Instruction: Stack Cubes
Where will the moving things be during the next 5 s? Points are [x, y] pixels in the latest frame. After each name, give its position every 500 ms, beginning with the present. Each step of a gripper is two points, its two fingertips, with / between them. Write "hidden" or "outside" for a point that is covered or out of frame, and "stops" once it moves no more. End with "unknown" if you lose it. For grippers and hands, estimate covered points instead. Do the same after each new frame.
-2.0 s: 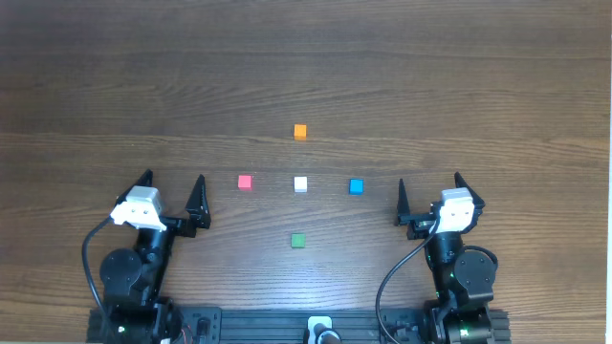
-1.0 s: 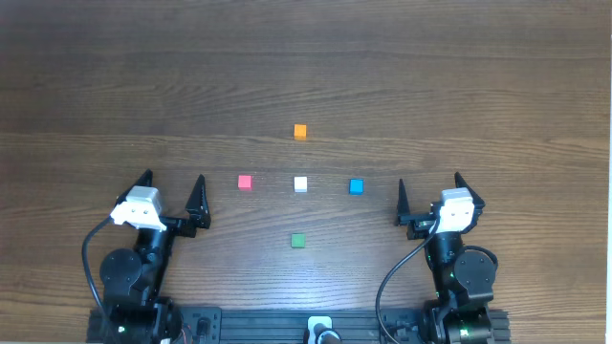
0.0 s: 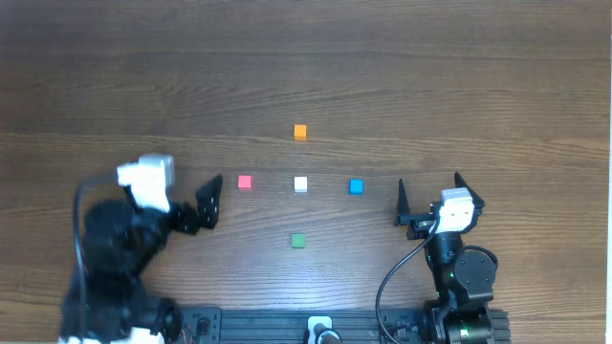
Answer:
robot's left gripper: [175, 168]/[221, 175] [226, 154]/[270, 155] [233, 184]/[274, 179] [230, 184]/[271, 181] [229, 182]/[267, 179] [234, 182]/[261, 181] [240, 182]/[255, 181] [244, 182]/[253, 182] [255, 180]/[264, 179] [289, 173]/[299, 171] [299, 180]/[308, 178]

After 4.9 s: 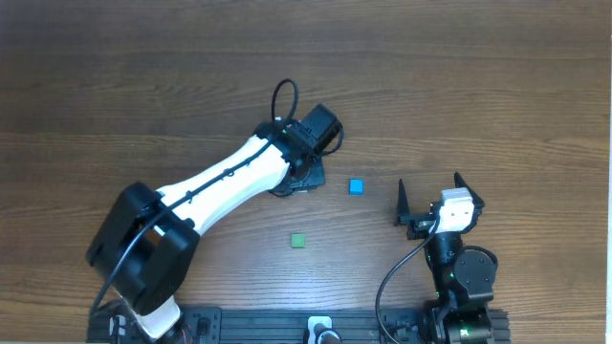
robot's left gripper: [299, 178]/[308, 176] [300, 182]/[309, 181] [299, 181]/[308, 179] [299, 181]/[308, 179] [300, 180]/[309, 179] [297, 180]/[310, 179] [292, 180]/[317, 176] [293, 134]/[332, 128] [285, 126]/[319, 122] [285, 130]/[317, 128] [294, 131]/[310, 131]

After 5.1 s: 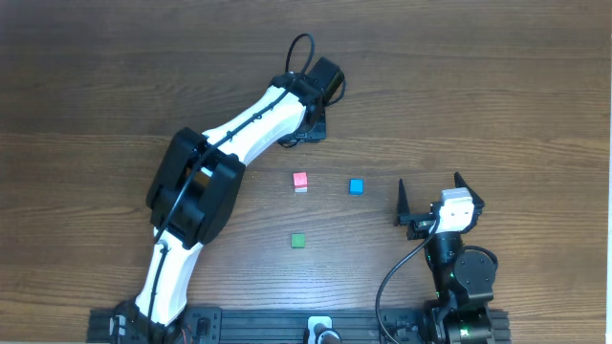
robot's left gripper: [295, 131]/[309, 131] [297, 131]/[308, 131] [300, 131]/[309, 130] [314, 143]/[325, 142] [299, 176]/[309, 175] [298, 174]/[308, 173] [298, 175]/[308, 173] [298, 174]/[308, 173] [296, 175]/[309, 173] [286, 175]/[323, 168] [238, 119]/[281, 102]

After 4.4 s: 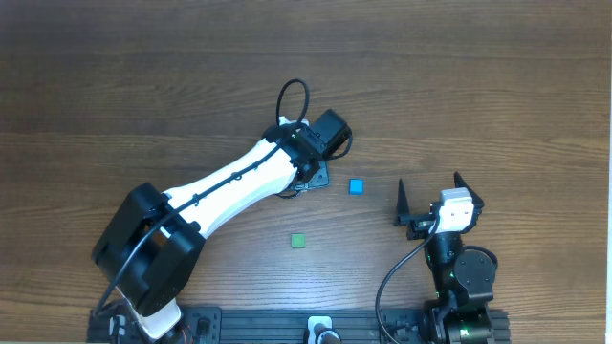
robot's left gripper: [290, 176]/[316, 172] [259, 134]/[301, 120] [131, 107]/[174, 79] [101, 144]/[153, 134] [148, 161]/[199, 167] [157, 171]/[206, 177] stops
robot's right gripper: [402, 181]/[453, 174] [402, 181]/[453, 174] [402, 181]/[453, 174] [402, 181]/[453, 174] [402, 181]/[453, 174] [402, 181]/[453, 174] [402, 181]/[453, 174] [402, 181]/[453, 174] [402, 180]/[452, 175] [401, 180]/[451, 179] [359, 180]/[404, 178]

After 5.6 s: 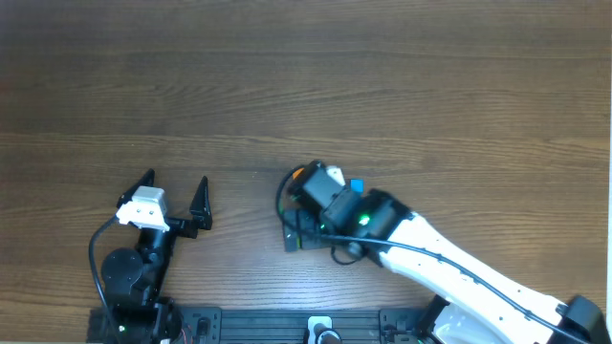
robot's right gripper: [288, 228]/[335, 223] [275, 238]/[320, 237] [275, 242]/[319, 241] [279, 243]/[322, 241] [278, 244]/[318, 243] [280, 244]/[318, 243] [281, 243]/[316, 243] [283, 243]/[312, 242] [287, 243]/[308, 242] stops

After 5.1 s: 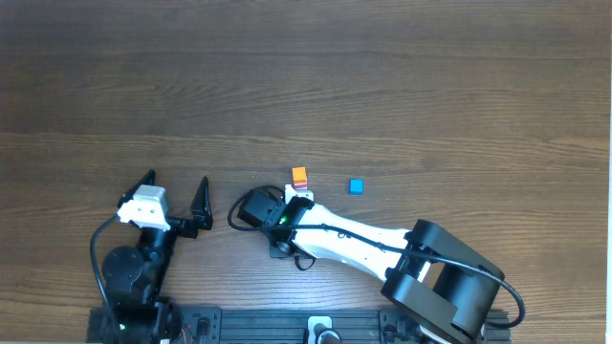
robot's right gripper: [291, 245]/[303, 245] [292, 245]/[301, 245] [294, 244]/[301, 243] [307, 233]/[315, 233] [295, 178]/[304, 178] [297, 171]/[305, 170] [294, 169]/[302, 168] [295, 172]/[303, 171] [293, 173]/[301, 172] [294, 175]/[302, 174] [290, 176]/[306, 174]

